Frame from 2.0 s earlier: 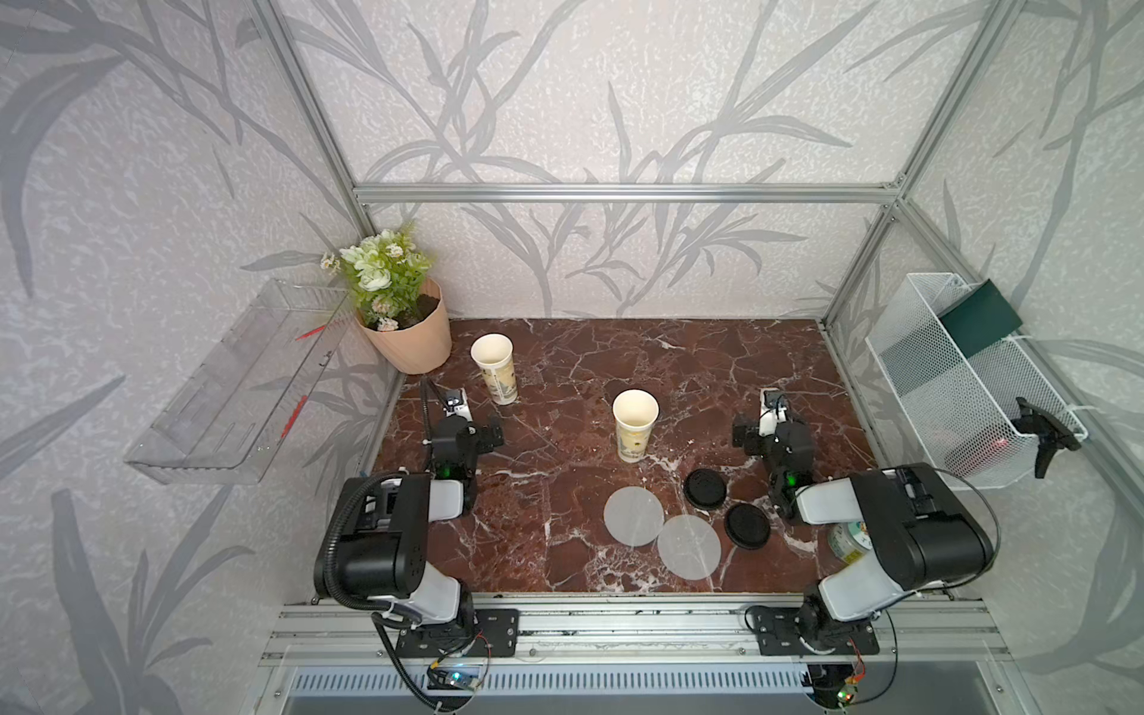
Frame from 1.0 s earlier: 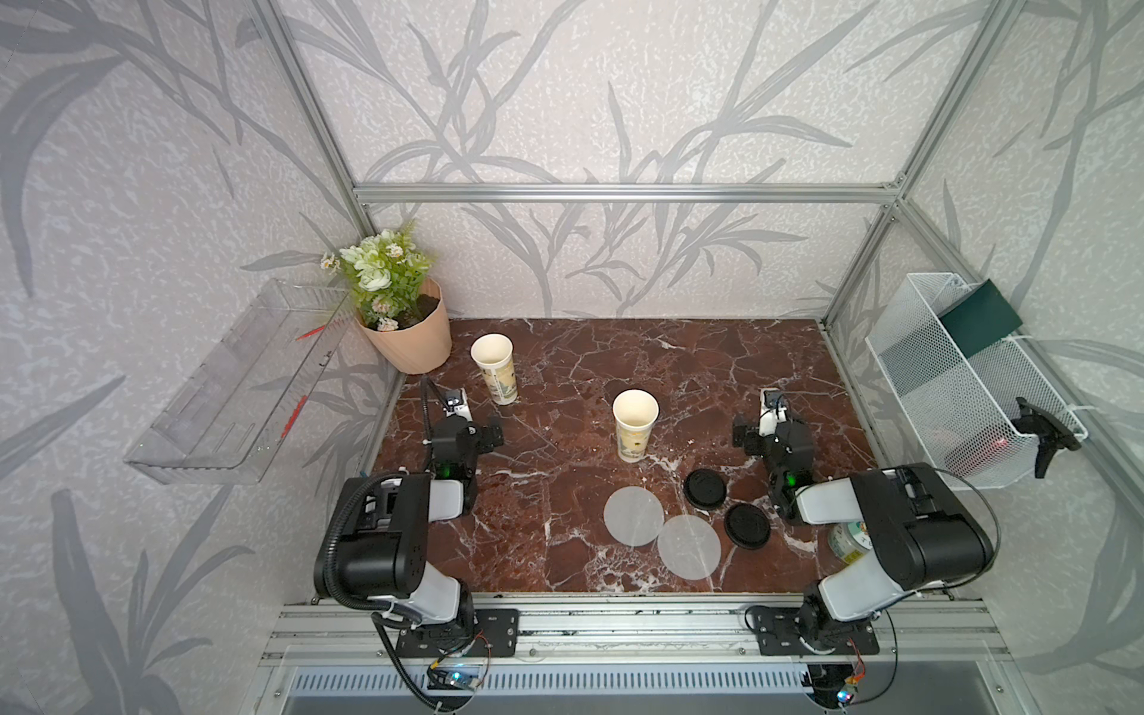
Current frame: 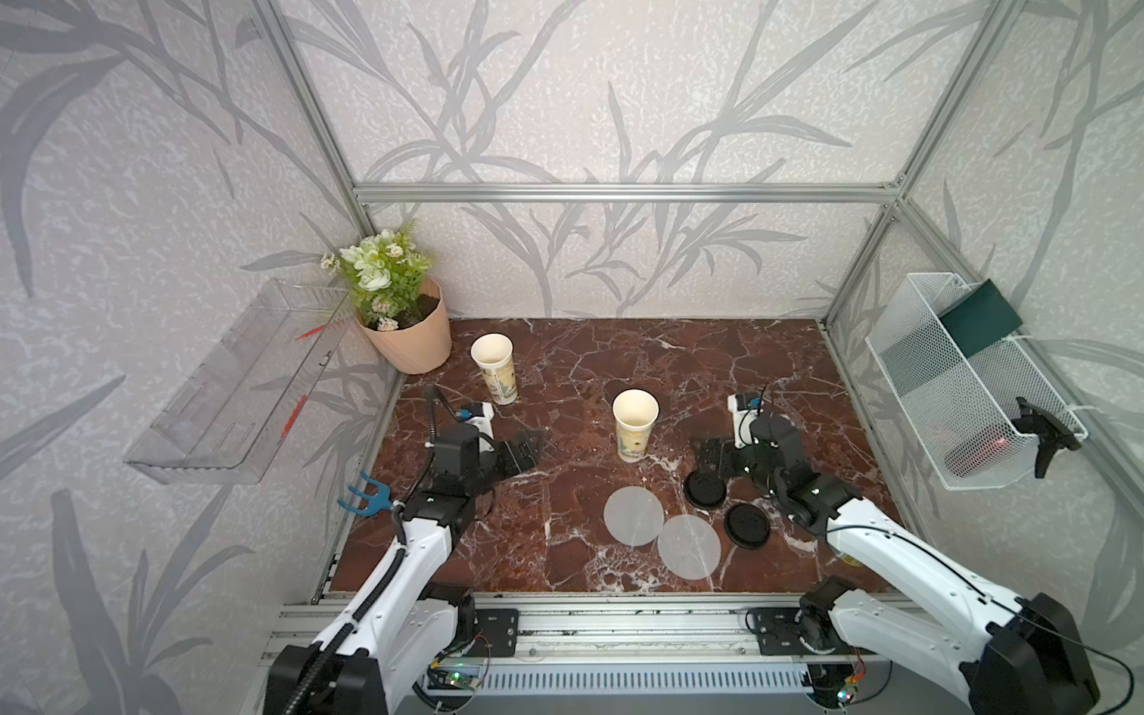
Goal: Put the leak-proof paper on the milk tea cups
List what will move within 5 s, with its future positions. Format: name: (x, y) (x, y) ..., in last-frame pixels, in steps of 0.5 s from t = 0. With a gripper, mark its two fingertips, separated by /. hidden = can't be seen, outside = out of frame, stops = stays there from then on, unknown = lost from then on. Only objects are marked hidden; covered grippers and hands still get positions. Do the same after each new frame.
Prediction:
round translucent leak-proof paper: (633, 515) (633, 515) (633, 515) (633, 513) (631, 501) (634, 452) (640, 419) (646, 390) (656, 391) (644, 399) (633, 406)
left gripper: (533, 438)/(538, 461) (562, 459)/(565, 483) (581, 478)/(582, 503) (583, 477)/(583, 502) (588, 467)/(589, 492) (612, 448)/(607, 463) (630, 416)/(626, 426) (647, 382)/(645, 389) (656, 384)/(654, 390) (641, 391)/(639, 397) (626, 399)/(624, 404)
right gripper: (697, 442)/(697, 465) (666, 472)/(671, 495) (643, 500)/(652, 524) (637, 506)/(646, 527) (635, 491)/(639, 499) (645, 441)/(648, 448) (667, 413)/(668, 425) (691, 391)/(691, 409) (693, 395)/(693, 413) (669, 400)/(670, 415) (645, 404)/(647, 416)

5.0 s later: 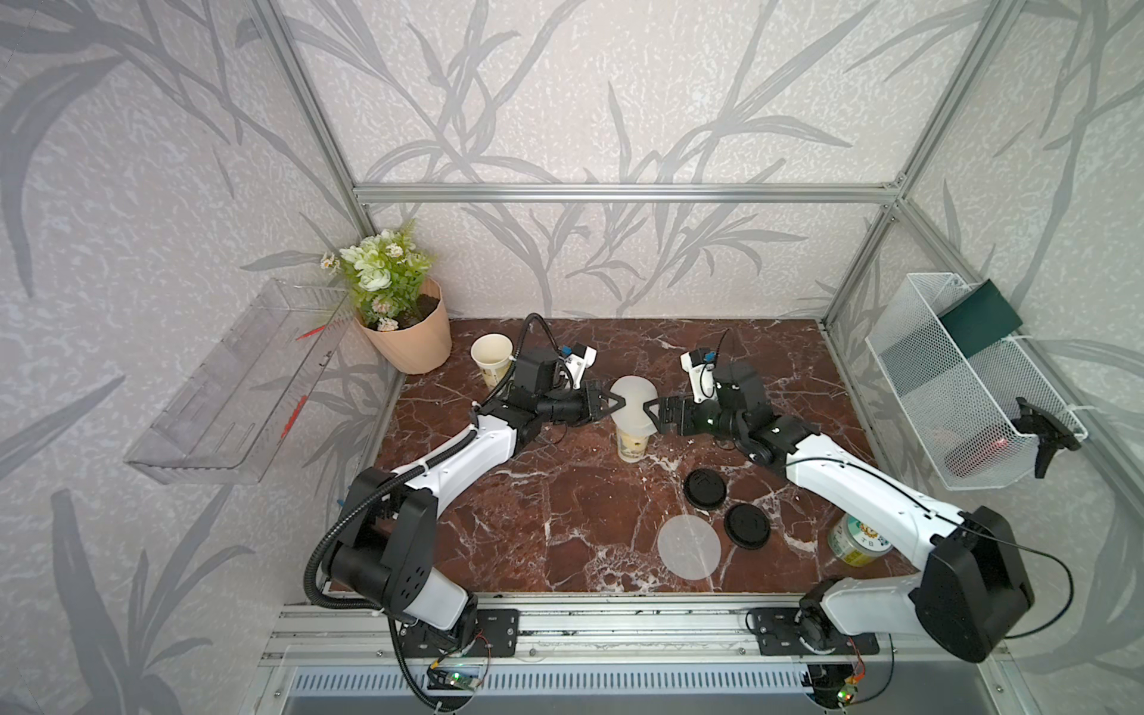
left gripper: (626, 399)/(624, 404) (618, 397)/(616, 402) (616, 396)/(614, 401) (611, 399)/(608, 406) (608, 402)/(604, 409) (610, 402)/(607, 409) (613, 402)/(611, 409) (607, 396)/(607, 407) (587, 384)/(592, 402) (576, 381)/(581, 399) (575, 381)/(581, 399)
right gripper: (645, 404)/(647, 416) (644, 407)/(646, 419) (644, 407)/(646, 420) (646, 405)/(647, 418) (647, 404)/(649, 416) (655, 408)/(656, 422) (664, 413)/(665, 430) (678, 439)/(680, 459) (689, 477)/(693, 500) stops

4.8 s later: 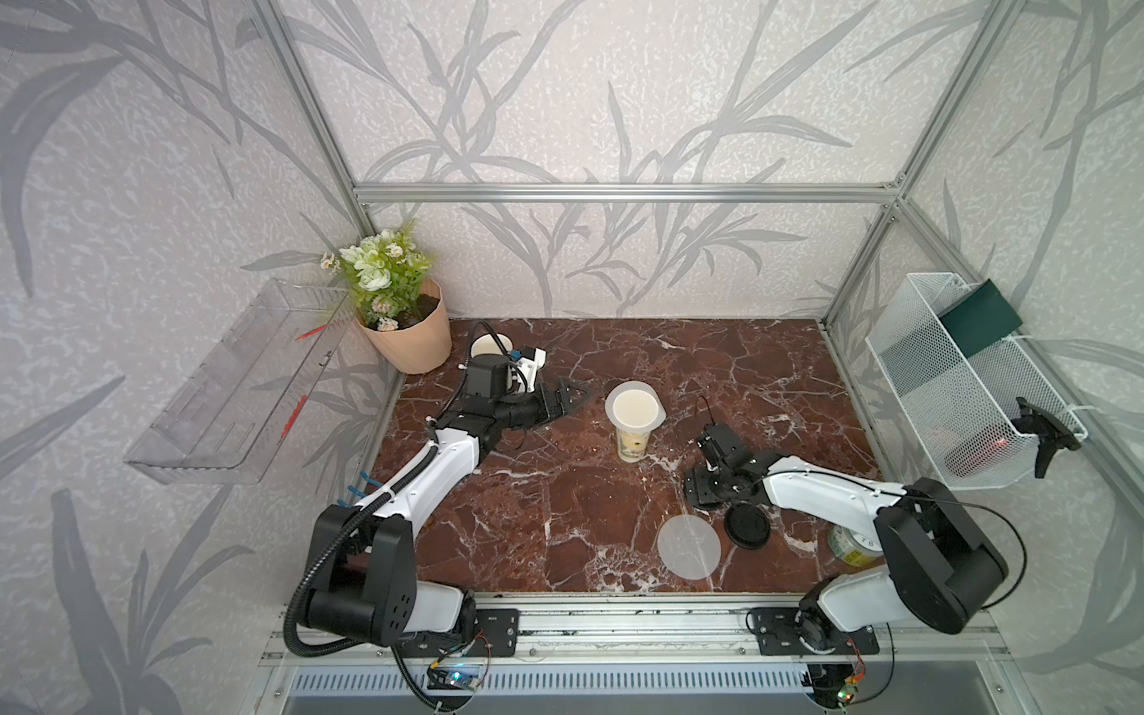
black plastic cup lid: (704, 486) (705, 486) (706, 485) (707, 482) (711, 472) (669, 384) (642, 399) (635, 404) stops
left gripper: (576, 381)/(581, 399) (575, 381)/(580, 399) (574, 382)/(580, 400) (574, 383)/(579, 400) (574, 383)/(579, 400) (586, 375)/(592, 393) (597, 375)/(601, 393) (601, 375)/(604, 393) (604, 375)/(607, 392) (610, 378)/(612, 394) (613, 380)/(615, 396)
right gripper: (686, 479)/(692, 500) (687, 478)/(692, 499) (688, 476)/(693, 497) (689, 474)/(695, 493) (695, 465)/(701, 484) (660, 381)/(663, 400) (629, 393)/(638, 411) (622, 399)/(633, 416) stops

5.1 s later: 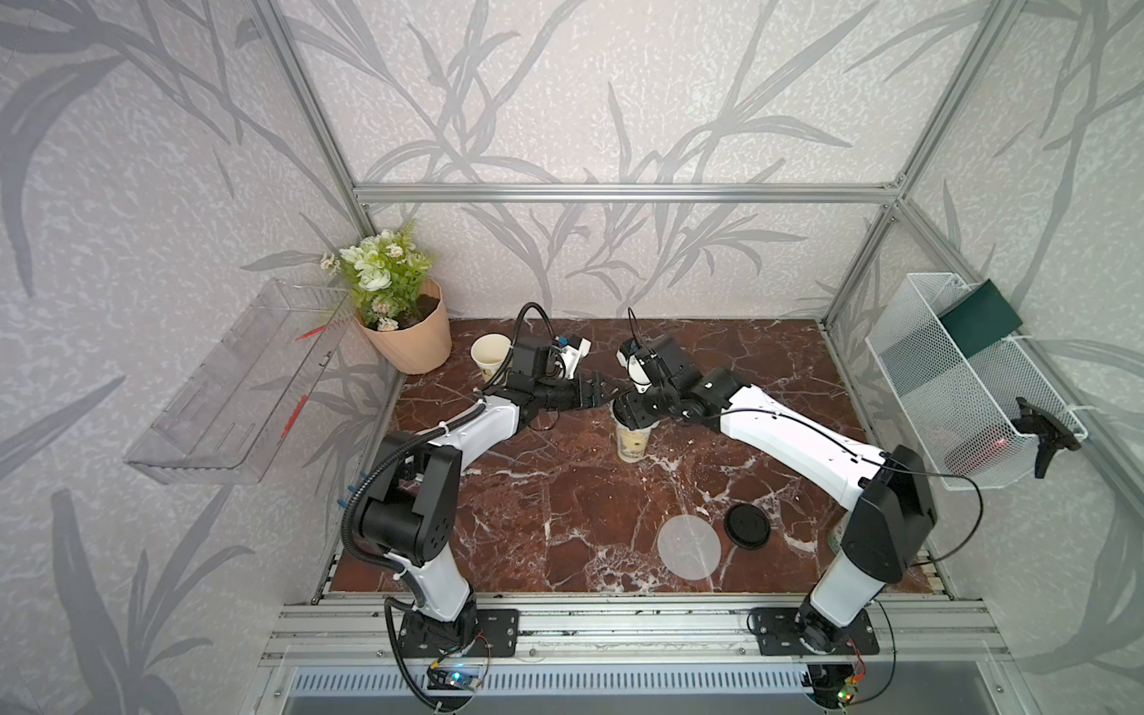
right gripper: (618, 404)/(627, 420) (618, 402)/(626, 418) (620, 400)/(627, 416) (631, 400)/(636, 416) (641, 400)/(644, 416) (649, 401)/(651, 417) stops

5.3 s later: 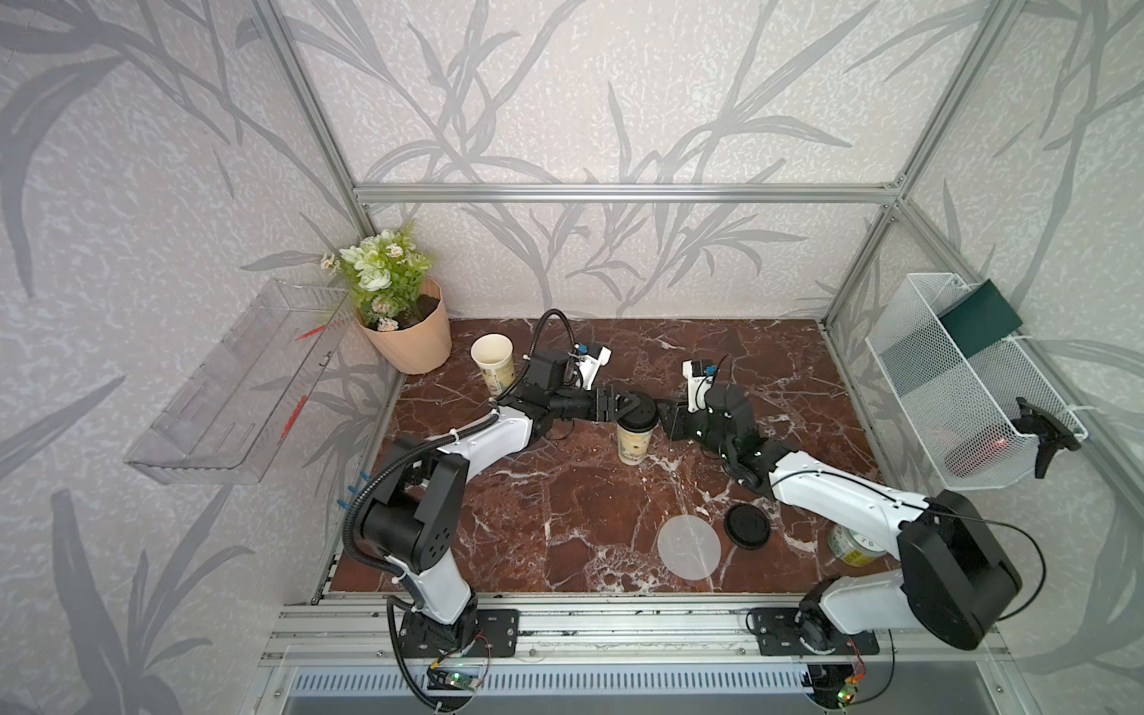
left gripper: (629, 393)/(629, 409) (629, 393)/(629, 409) (625, 394)/(626, 411) (621, 395)/(623, 413) (612, 395)/(616, 412) (602, 395)/(608, 411) (605, 397)/(610, 412) (599, 400)/(604, 416) (599, 395)/(604, 412) (599, 389)/(604, 407) (584, 384)/(591, 403)
right gripper: (656, 406)/(656, 424) (658, 408)/(658, 425) (652, 406)/(653, 424) (646, 404)/(648, 422) (645, 405)/(647, 423) (645, 406)/(647, 424) (645, 406)/(647, 424) (645, 406)/(647, 424) (647, 405)/(649, 423) (649, 404)/(650, 422) (645, 429)/(643, 445)

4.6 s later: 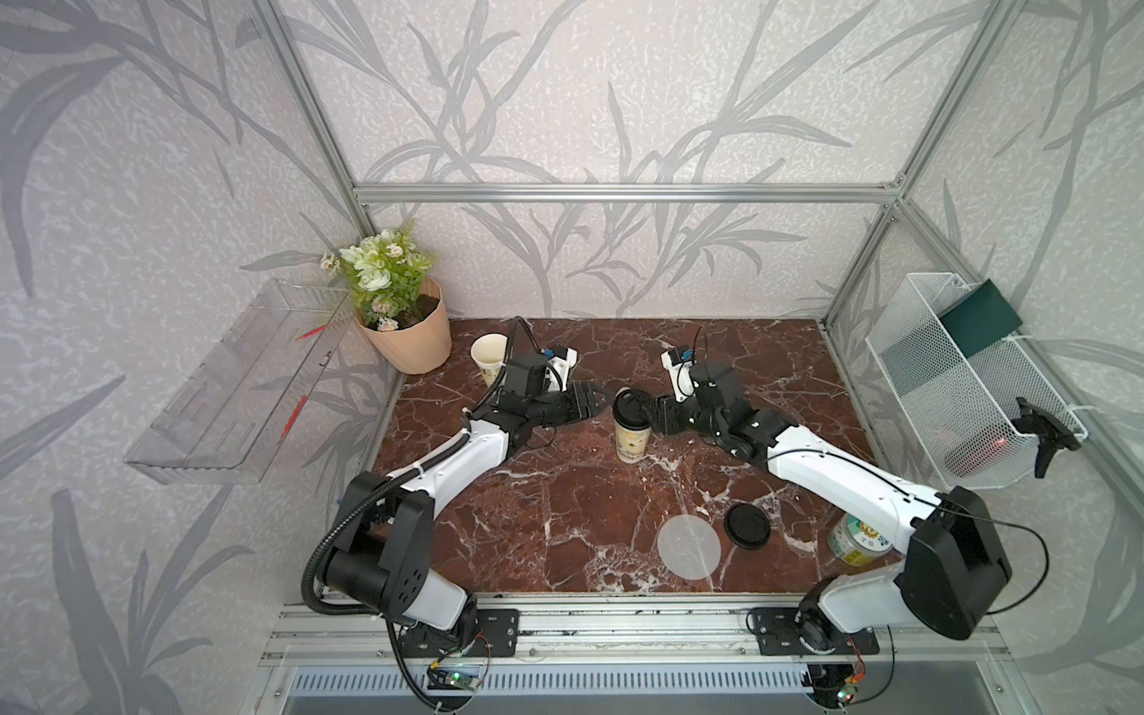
left gripper: (599, 388)/(604, 406) (580, 383)/(587, 403) (567, 380)/(575, 401) (579, 383)/(586, 402) (602, 384)/(605, 402) (608, 390)/(612, 408) (614, 396)/(616, 412) (618, 393)/(620, 410) (627, 391)/(627, 408) (629, 386)/(631, 400) (629, 382)/(631, 397)
right gripper: (649, 404)/(651, 422) (644, 436)/(641, 451) (639, 460)/(632, 472) (639, 444)/(633, 455) (649, 406)/(649, 425) (641, 404)/(643, 421) (638, 407)/(640, 423) (641, 405)/(643, 421) (649, 357)/(651, 372) (654, 379)/(656, 397) (655, 404)/(657, 421)

